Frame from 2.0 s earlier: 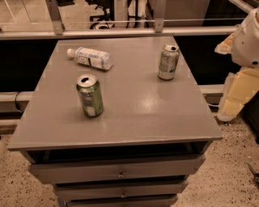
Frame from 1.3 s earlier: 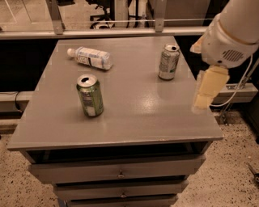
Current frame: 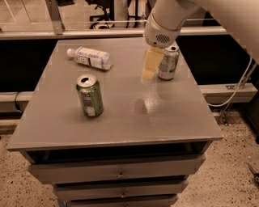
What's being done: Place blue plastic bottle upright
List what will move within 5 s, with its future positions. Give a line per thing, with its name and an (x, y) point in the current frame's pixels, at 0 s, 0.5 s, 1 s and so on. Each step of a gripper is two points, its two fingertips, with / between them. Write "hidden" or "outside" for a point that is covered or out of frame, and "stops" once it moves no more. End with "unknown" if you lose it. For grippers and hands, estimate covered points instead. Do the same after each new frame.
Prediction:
clear plastic bottle with blue label: (91, 58) (91, 58) (91, 58) (91, 58) (91, 58) (91, 58) (91, 58) (92, 52) (93, 46) (107, 34) (120, 22)
robot gripper with yellow fingers: (145, 82)/(145, 73) (127, 73)/(128, 65) (108, 65)/(111, 57) (91, 60)/(95, 52) (74, 61)/(81, 53) (72, 66)/(79, 55) (72, 69)/(80, 56) (77, 61)/(83, 50) (81, 53)/(86, 44) (90, 35)/(94, 26) (99, 17)/(103, 9)

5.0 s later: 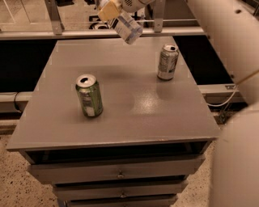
clear plastic bottle with blue label: (120, 22) (116, 32) (114, 37) (114, 38) (114, 44) (117, 48) (123, 55) (129, 60) (137, 66) (149, 68) (159, 72)
robot gripper with yellow fingers: (99, 17)/(103, 9) (98, 30)/(106, 20) (97, 36)/(108, 24) (97, 37)/(109, 24) (97, 42)/(111, 30) (101, 46)/(115, 34) (109, 54)/(123, 41) (116, 60)/(129, 46) (125, 67)/(139, 51) (138, 69)/(152, 53) (148, 74)/(163, 59)

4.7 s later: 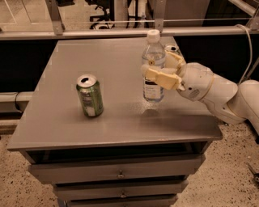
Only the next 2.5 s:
clear plastic bottle with blue label: (153, 68) (162, 75) (171, 82) (169, 87) (168, 89) (167, 90)
robot gripper with yellow fingers: (142, 69)/(157, 54) (152, 76)/(166, 61) (161, 83)/(175, 68) (160, 89)/(173, 72) (158, 96)/(172, 74) (158, 101)/(172, 74)

